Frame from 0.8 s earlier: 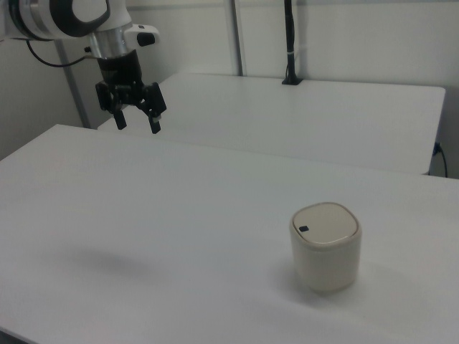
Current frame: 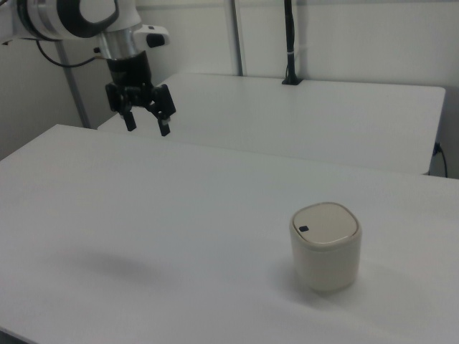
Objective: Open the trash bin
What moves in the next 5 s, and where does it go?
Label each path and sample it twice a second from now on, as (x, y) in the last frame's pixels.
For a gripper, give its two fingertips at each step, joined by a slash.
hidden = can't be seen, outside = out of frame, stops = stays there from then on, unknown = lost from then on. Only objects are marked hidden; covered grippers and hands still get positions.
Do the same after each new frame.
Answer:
small cream trash bin: (326, 247) (326, 247) (326, 247) (326, 247) (326, 247) (326, 248) (326, 249) (326, 249) (310, 237) (294, 225) (286, 219)
gripper: (166, 135)/(135, 131) (223, 161)/(195, 151) (295, 203)/(273, 184) (343, 215)/(327, 190) (346, 231)/(330, 205) (341, 223)/(324, 199) (342, 225)/(322, 203) (342, 228)/(322, 205) (335, 224)/(316, 201) (307, 201)/(285, 185) (293, 190)/(268, 179)

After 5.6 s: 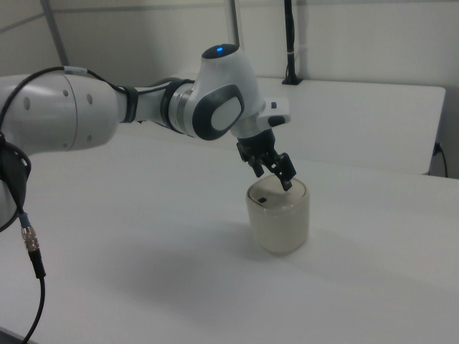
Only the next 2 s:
gripper: (288, 188)/(262, 176) (272, 190)/(263, 186) (268, 197)/(265, 195) (268, 198)/(265, 196) (234, 171)/(226, 168)

